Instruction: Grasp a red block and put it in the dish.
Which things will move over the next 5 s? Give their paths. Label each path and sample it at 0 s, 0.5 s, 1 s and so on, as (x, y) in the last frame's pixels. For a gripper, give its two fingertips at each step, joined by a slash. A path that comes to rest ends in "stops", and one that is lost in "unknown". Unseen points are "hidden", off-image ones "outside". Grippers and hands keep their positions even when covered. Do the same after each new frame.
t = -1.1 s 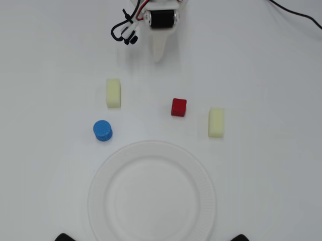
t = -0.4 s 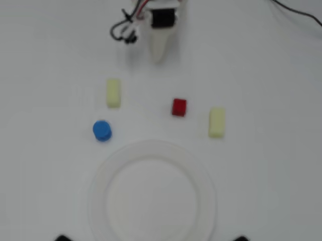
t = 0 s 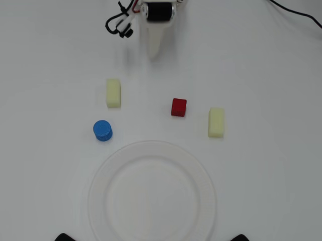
red block: (179, 107) (179, 107) (179, 107) (179, 107) (179, 107) (179, 106) (179, 99) (175, 107) (166, 141) (156, 174) (160, 182)
white robot gripper: (152, 59)/(152, 57) (170, 76)/(170, 68) (172, 110)/(172, 94) (180, 112)/(179, 96) (189, 114)/(187, 98) (184, 116)/(183, 101) (180, 109)/(180, 100) (177, 116)/(177, 108) (168, 150)/(168, 141) (159, 184)/(158, 174) (160, 184)/(160, 171)

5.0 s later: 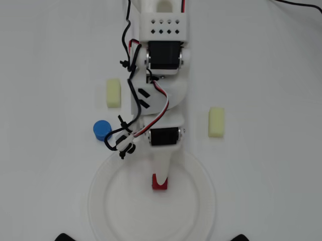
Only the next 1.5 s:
red block: (160, 182) (156, 199) stops
white robot gripper: (160, 184)/(160, 171) (154, 175)/(154, 159) (159, 129)/(155, 114) (164, 83)/(155, 70)

